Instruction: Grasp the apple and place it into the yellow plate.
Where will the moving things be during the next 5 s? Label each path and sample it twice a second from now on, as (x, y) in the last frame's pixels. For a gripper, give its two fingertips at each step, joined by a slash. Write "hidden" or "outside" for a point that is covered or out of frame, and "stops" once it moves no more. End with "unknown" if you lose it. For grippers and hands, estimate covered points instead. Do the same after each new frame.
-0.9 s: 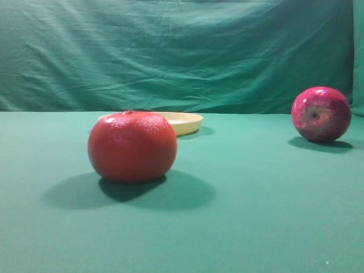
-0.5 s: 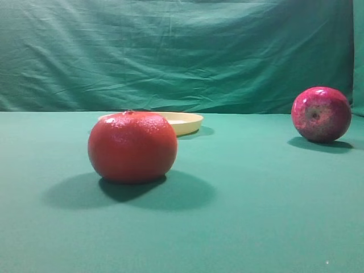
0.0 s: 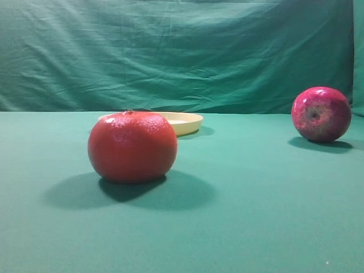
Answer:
pinkish-red apple: (321, 114) (321, 114) (321, 114) (321, 114) (321, 114) (322, 114) (324, 114) (322, 109) (287, 76) (182, 28) (159, 65)
black robot gripper: outside outside outside outside outside outside outside (292, 107)/(353, 104) (260, 79)/(317, 75) (157, 31)/(205, 30) (136, 58)/(182, 52)

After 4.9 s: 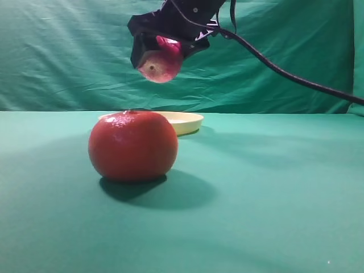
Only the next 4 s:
pinkish-red apple: (160, 59) (154, 97) (165, 103) stops
black robot gripper: (135, 67)/(182, 59) (139, 15)/(184, 17) outside outside outside outside outside outside outside

